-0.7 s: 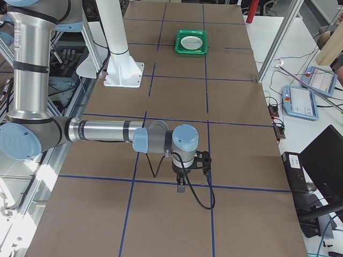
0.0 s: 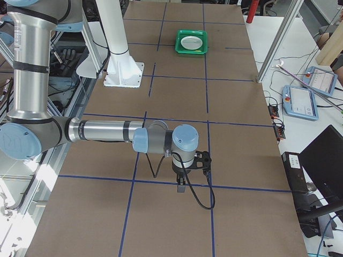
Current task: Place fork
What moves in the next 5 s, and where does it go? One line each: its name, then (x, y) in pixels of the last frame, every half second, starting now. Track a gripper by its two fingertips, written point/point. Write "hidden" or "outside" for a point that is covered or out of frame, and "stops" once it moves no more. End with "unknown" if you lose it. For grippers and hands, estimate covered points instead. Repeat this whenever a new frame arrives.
pale plastic fork: (192, 43) (192, 43) (192, 43) (192, 43) (192, 43) (192, 43) (192, 42) (194, 36) (195, 30) stops
robot's left gripper: outside (198, 5)/(197, 10) (194, 26)/(195, 31) (190, 39)/(190, 44) (188, 42)/(188, 47) (188, 43)/(188, 46) (188, 44)/(188, 45) (190, 40)/(190, 41) (192, 31)/(192, 33) (189, 32)/(189, 33) (189, 33)/(189, 34)

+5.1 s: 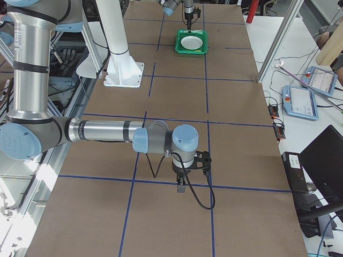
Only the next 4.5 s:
robot's left gripper: (189, 33)/(189, 35) (189, 34)/(189, 35) (189, 33)/(189, 36) (190, 29)/(189, 34) (197, 15)/(195, 19) outside/(198, 4) outside/(190, 1) outside/(185, 2) outside outside

